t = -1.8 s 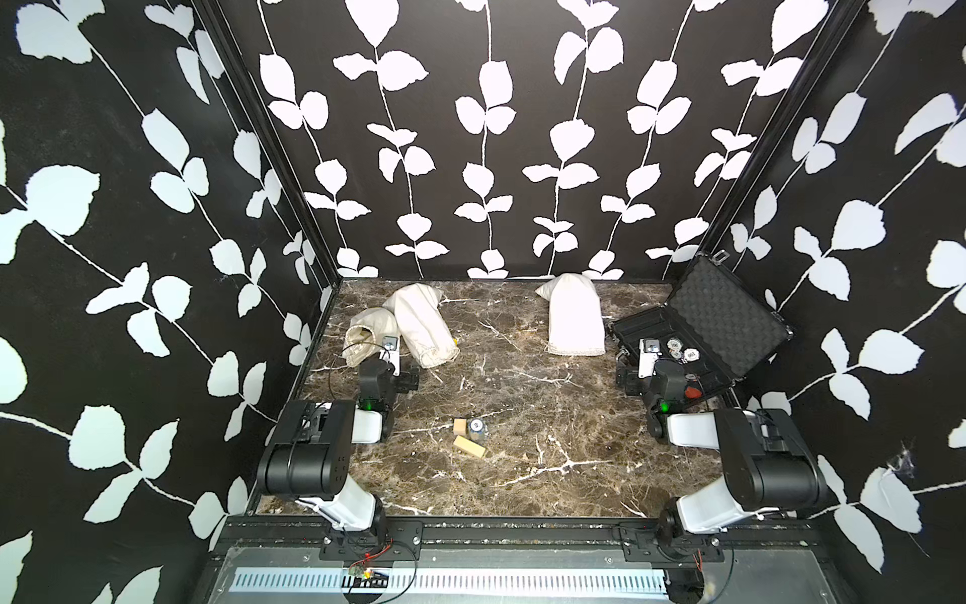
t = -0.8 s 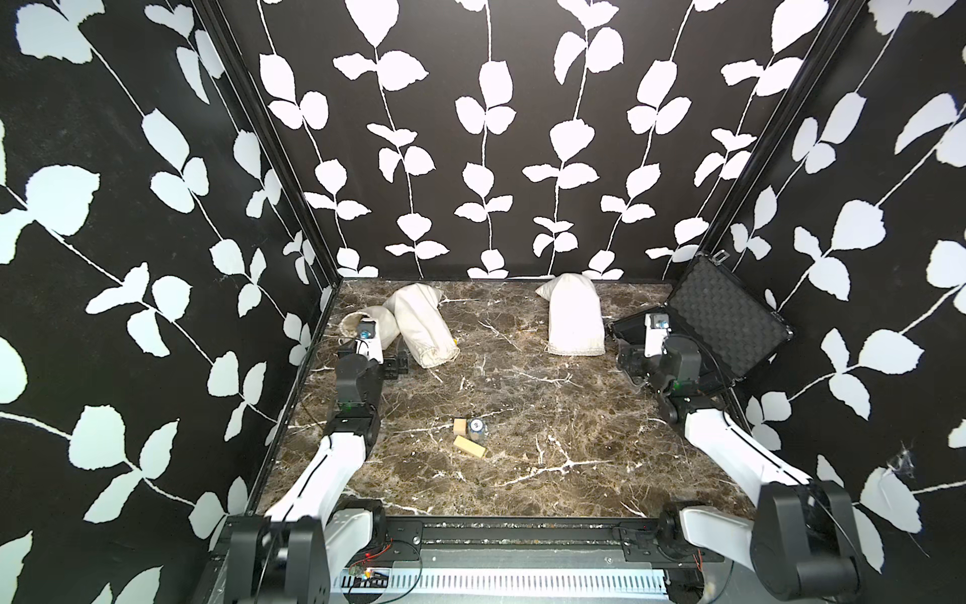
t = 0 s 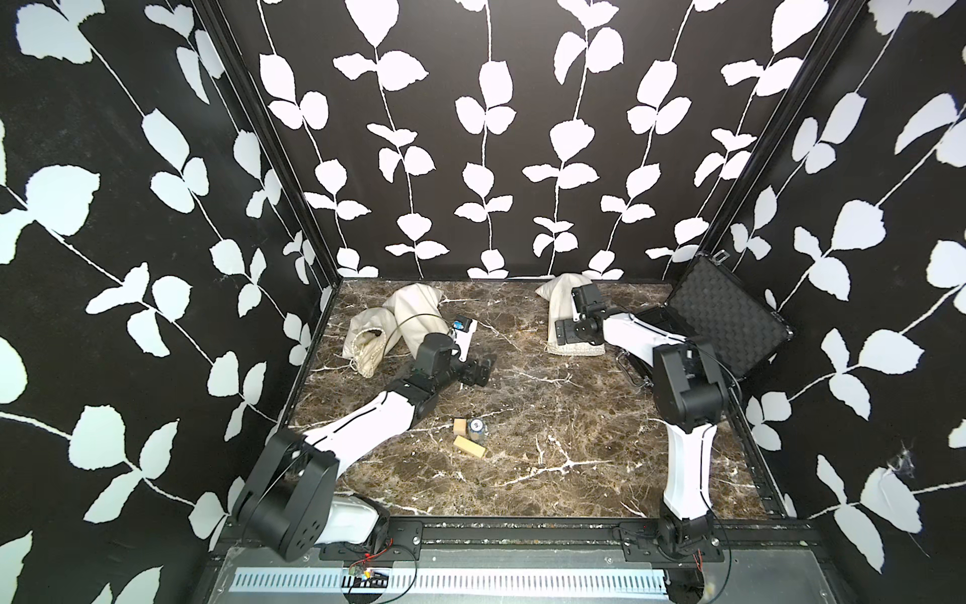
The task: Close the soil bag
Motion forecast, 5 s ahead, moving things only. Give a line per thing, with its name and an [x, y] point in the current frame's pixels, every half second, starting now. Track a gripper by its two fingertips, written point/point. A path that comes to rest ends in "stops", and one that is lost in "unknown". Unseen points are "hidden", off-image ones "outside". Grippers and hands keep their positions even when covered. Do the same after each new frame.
white drawstring cloth bag: [572, 316] [572, 322] [573, 329] [574, 334] [573, 332] [571, 330] [567, 332] [564, 331] [549, 337] [539, 343] [537, 342]
robot's left gripper: [463, 345]/[496, 358] [492, 355]/[519, 370] [531, 381]/[552, 398] [549, 388]/[559, 397] [554, 394]/[555, 395] [546, 364]/[547, 364] [545, 353]/[545, 353] [530, 339]/[531, 340] [493, 312]/[493, 312] [513, 292]/[514, 293] [512, 285]/[512, 285]
robot's right gripper: [561, 334]/[592, 330] [561, 353]/[584, 349] [566, 387]/[584, 385] [565, 387]/[584, 384] [565, 387]/[585, 385] [573, 375]/[603, 367] [553, 363]/[576, 343] [556, 346]/[565, 339] [564, 357]/[581, 344] [508, 321]/[532, 301] [511, 303]/[521, 296]

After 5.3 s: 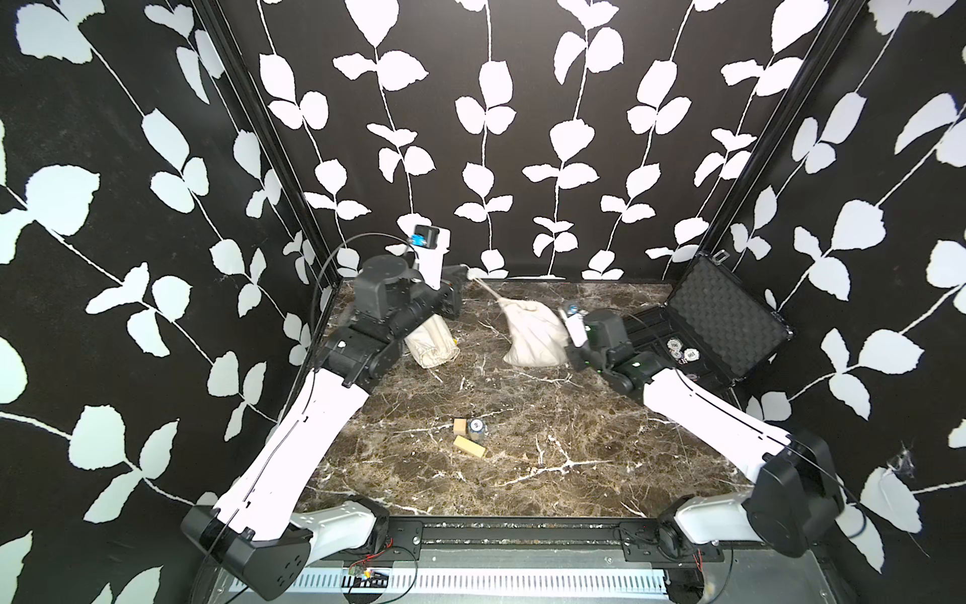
white drawstring cloth bag: [534, 334] [447, 364] [477, 365] [514, 351] [517, 357] [518, 358] [519, 358] [524, 358] [551, 356] [583, 367] [565, 354]
robot's left gripper: [464, 269]/[465, 269] [466, 253]/[466, 253] [526, 256]/[527, 256] [537, 269]/[542, 273] [516, 288]/[539, 310] [548, 291]/[560, 307] [554, 315]/[556, 318] [528, 319]/[535, 325] [462, 340]/[463, 340] [502, 328]/[525, 342] [551, 276]/[574, 296]
robot's right gripper: [570, 337]/[579, 333] [580, 307]/[592, 301] [511, 291]/[537, 271] [534, 277]/[535, 276] [556, 281]/[557, 281] [556, 281]/[557, 281] [562, 285]/[563, 285] [587, 299]/[588, 299] [622, 275]/[623, 274] [570, 280]/[570, 280] [559, 258]/[560, 258]

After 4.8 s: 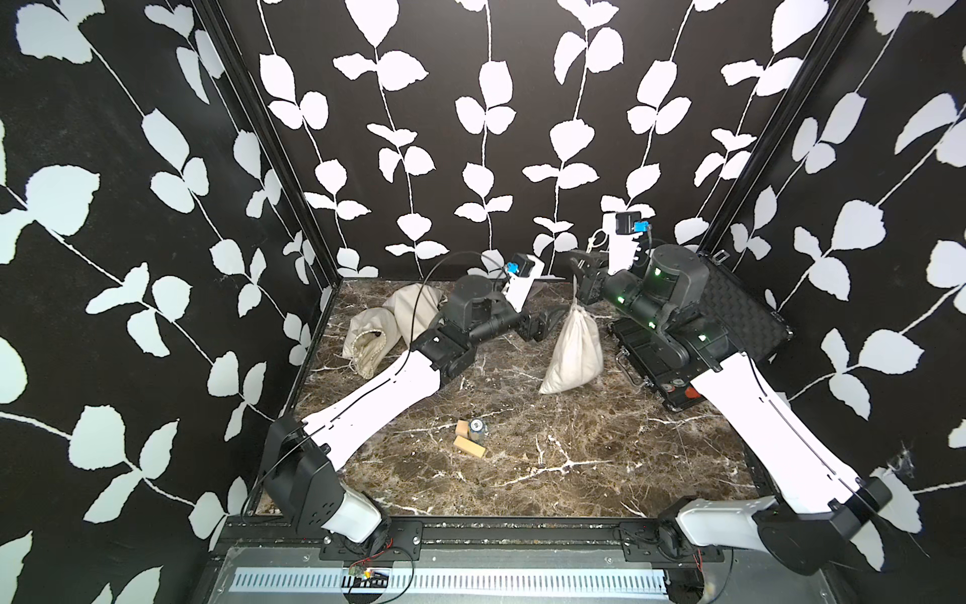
white drawstring cloth bag: [574, 353] [546, 356] [546, 356] [545, 356] [545, 356] [543, 358] [537, 355] [510, 353] [483, 352] [487, 352] [493, 351]
robot's left gripper: [544, 287]/[568, 308] [559, 274]/[571, 285] [559, 280]/[559, 280] [559, 278]/[560, 278] [555, 275]/[555, 275] [543, 270]/[543, 271] [518, 265]/[519, 265] [528, 256]/[528, 256] [528, 273]/[528, 273] [527, 271]/[528, 271] [518, 275]/[518, 275]
robot's right gripper: [566, 254]/[567, 254] [553, 260]/[553, 260] [562, 289]/[578, 281] [544, 323]/[561, 309] [537, 301]/[542, 298] [543, 321]/[549, 318] [547, 337]/[559, 331] [523, 318]/[546, 301] [505, 317]/[527, 304] [506, 286]/[515, 283] [513, 296]/[519, 294]

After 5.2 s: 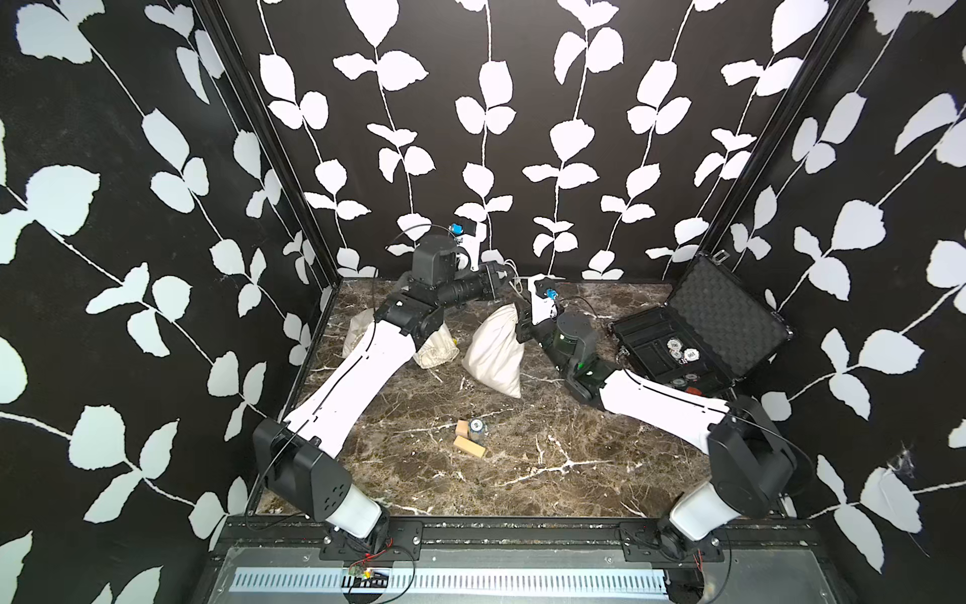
white drawstring cloth bag: [495, 350] [545, 338] [545, 348] [547, 353] [517, 346] [515, 349] [518, 350] [522, 341] [538, 338] [550, 336] [559, 343]
robot's left gripper: [512, 269]/[512, 269] [510, 272]/[510, 272] [508, 279]/[509, 279] [507, 286]/[508, 286] [523, 265]/[524, 265] [538, 269]/[539, 269] [535, 269]/[535, 269] [532, 255]/[533, 255] [525, 274]/[525, 274] [474, 308]/[497, 308] [392, 343]/[430, 336]
robot's right gripper: [515, 297]/[522, 295] [519, 301]/[524, 299] [520, 305]/[525, 303] [525, 324]/[535, 319] [518, 331]/[542, 315] [519, 291]/[536, 282] [522, 294]/[527, 292] [537, 291]/[544, 289] [545, 287]/[548, 286] [599, 288]/[603, 287] [602, 312]/[635, 311]

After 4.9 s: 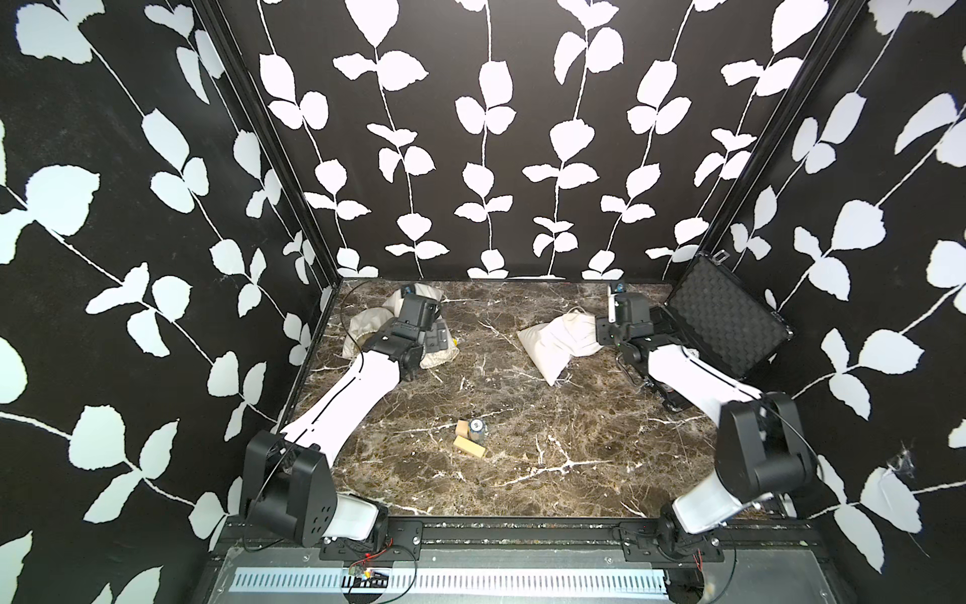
white drawstring cloth bag: [421, 325] [421, 325] [425, 314] [445, 296] [506, 332] [526, 341] [527, 341] [520, 340] [513, 334] stops
robot's left gripper: [397, 335]/[436, 331] [412, 353]/[440, 346] [411, 293]/[412, 293] [447, 250]/[448, 250] [519, 319]/[519, 318] [536, 325]/[536, 325] [536, 324]/[537, 324] [512, 329]/[514, 328] [488, 307]/[511, 313] [539, 311]/[559, 332] [555, 307]/[556, 309]
robot's right gripper: [600, 320]/[623, 319] [604, 324]/[644, 322] [606, 331]/[646, 328] [608, 332]/[647, 327] [577, 357]/[611, 349] [552, 371]/[579, 363] [547, 365]/[559, 363] [574, 350]/[574, 350] [569, 311]/[570, 310] [560, 309]/[561, 308] [561, 310]/[562, 310]

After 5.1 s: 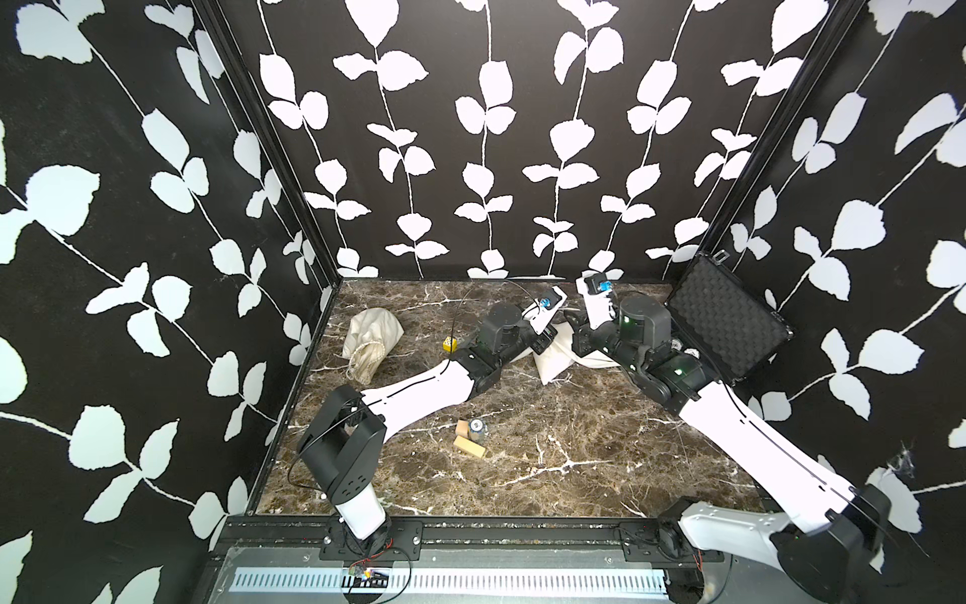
white drawstring cloth bag: [509, 338] [509, 338] [512, 338] [530, 338] [527, 359] [524, 359] [523, 357] stops
robot's left gripper: [555, 307]/[556, 308] [539, 326]/[543, 329] [538, 330]/[542, 332] [460, 346]/[460, 346] [484, 333]/[508, 346] [562, 293]/[585, 320] [587, 291]/[589, 293] [568, 274]/[569, 274] [567, 271]/[568, 272] [554, 275]/[555, 276] [534, 270]/[534, 270]
robot's right gripper: [565, 312]/[566, 312] [603, 324]/[604, 324] [616, 340]/[616, 340] [640, 308]/[641, 308] [602, 309]/[603, 309] [598, 285]/[598, 285] [584, 284]/[585, 284] [567, 333]/[586, 323] [547, 308]/[558, 303] [539, 299]/[540, 299] [533, 302]/[537, 301]

